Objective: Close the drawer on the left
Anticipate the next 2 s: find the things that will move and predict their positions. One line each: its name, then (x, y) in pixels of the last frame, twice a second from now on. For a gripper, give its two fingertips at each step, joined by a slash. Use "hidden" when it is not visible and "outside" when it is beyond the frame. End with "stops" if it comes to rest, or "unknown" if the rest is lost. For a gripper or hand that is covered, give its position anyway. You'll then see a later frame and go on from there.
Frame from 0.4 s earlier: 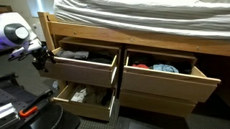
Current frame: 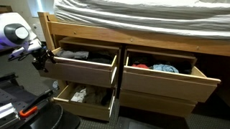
wooden drawer with gray clothes: (82, 67) (82, 67) (85, 62) (88, 58) (90, 56)
black robot gripper: (55, 63)/(47, 71) (55, 63)/(47, 71) (60, 52)/(56, 61) (64, 50)/(60, 59) (65, 50)/(62, 59)

